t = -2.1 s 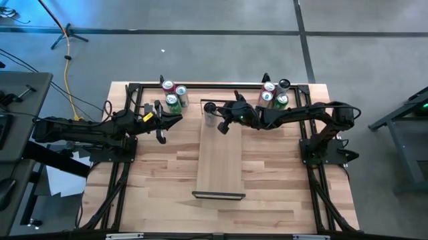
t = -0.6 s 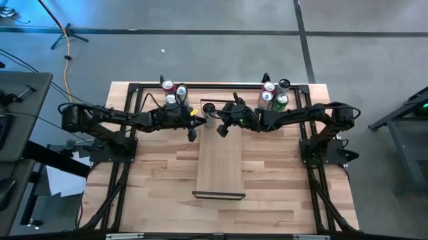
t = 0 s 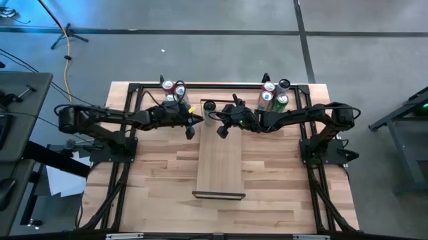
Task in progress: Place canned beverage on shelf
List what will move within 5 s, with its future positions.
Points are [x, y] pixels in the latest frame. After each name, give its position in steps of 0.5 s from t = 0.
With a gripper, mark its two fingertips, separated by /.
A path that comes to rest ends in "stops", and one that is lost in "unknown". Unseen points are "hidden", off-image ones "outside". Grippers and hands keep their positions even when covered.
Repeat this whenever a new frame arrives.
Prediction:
robot's left gripper: [203, 119]/[203, 119] [186, 115]/[186, 115] [175, 108]/[175, 108] [174, 107]/[174, 107] [174, 107]/[174, 107] [174, 107]/[174, 107] [172, 103]/[172, 103] [172, 102]/[172, 102] stops
robot's right gripper: [217, 115]/[217, 115] [218, 118]/[218, 118] [217, 115]/[217, 115] [216, 116]/[216, 116] [217, 113]/[217, 113] [218, 113]/[218, 113] [247, 106]/[247, 106] [266, 99]/[266, 99] [265, 99]/[265, 99] [263, 82]/[265, 79] [262, 78]/[278, 72]

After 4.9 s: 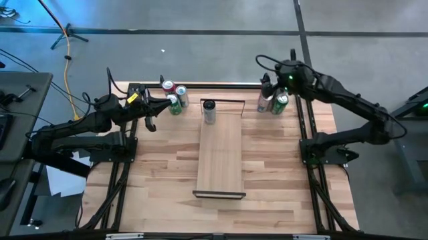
slim silver can with black top: [282, 90] [282, 90] [282, 90] [282, 90] [282, 90] [282, 90] [282, 90] [282, 90] [283, 89] [288, 67] [272, 75]
robot's right gripper: [261, 80]/[275, 72] [277, 63]/[294, 64] [276, 77]/[292, 79] [278, 84]/[294, 85] [277, 86]/[293, 87] [276, 87]/[291, 87] [275, 87]/[289, 87] [277, 87]/[288, 88] [279, 87]/[289, 87] [284, 66]/[295, 66] [284, 45]/[295, 45]

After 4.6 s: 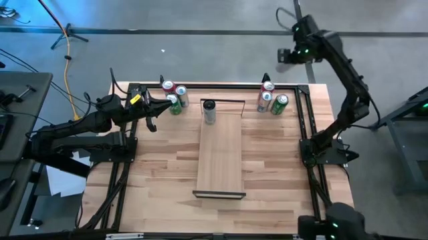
slim silver can with black top: [289, 63] [267, 79] [246, 95] [236, 129] [230, 143] [228, 144] stops
robot's right gripper: [286, 59]/[296, 59] [280, 49]/[290, 47] [252, 96]/[258, 89] [232, 136]/[237, 127] [231, 144]/[236, 134] [229, 149]/[234, 138] [227, 149]/[232, 139] stops

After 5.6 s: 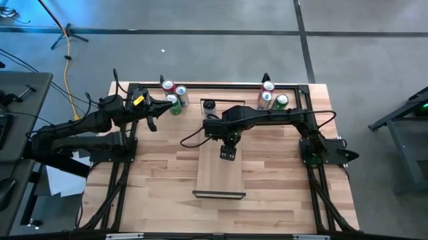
robot's right gripper: [227, 150]/[230, 138] [227, 151]/[230, 137] [227, 153]/[230, 135] [228, 153]/[231, 135] [225, 154]/[228, 136] [228, 155]/[231, 137] [230, 148]/[232, 129] [232, 128]/[236, 108] [240, 120]/[243, 97] [235, 140]/[237, 122] [232, 145]/[233, 129]

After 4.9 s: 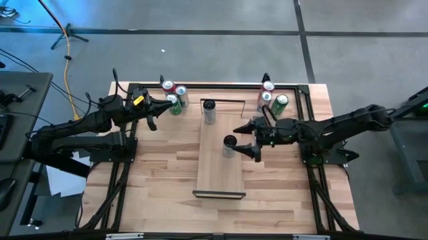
slim silver can with black top: [229, 146] [229, 146] [229, 146] [229, 146] [229, 146] [229, 146] [229, 146] [229, 146] [229, 144] [228, 141] [227, 136]
robot's right gripper: [232, 146]/[233, 131] [232, 145]/[232, 127] [232, 142]/[232, 130] [232, 138]/[232, 137] [242, 151]/[242, 151] [241, 171]/[241, 171] [239, 161]/[239, 161] [232, 159]/[232, 159] [230, 153]/[230, 153] [227, 147]/[227, 147] [226, 143]/[226, 143]

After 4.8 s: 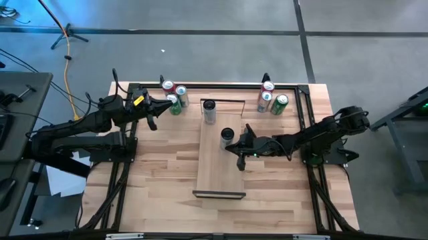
slim silver can with black top: [227, 139] [227, 133] [227, 125] [227, 120] stops
robot's right gripper: [225, 148]/[225, 148] [226, 139]/[226, 139] [227, 131]/[227, 131] [227, 127]/[227, 127] [229, 134]/[229, 134] [235, 122]/[235, 122] [233, 122]/[233, 122] [231, 128]/[231, 128] [224, 128]/[224, 128] [226, 130]/[226, 130] [225, 124]/[225, 124]

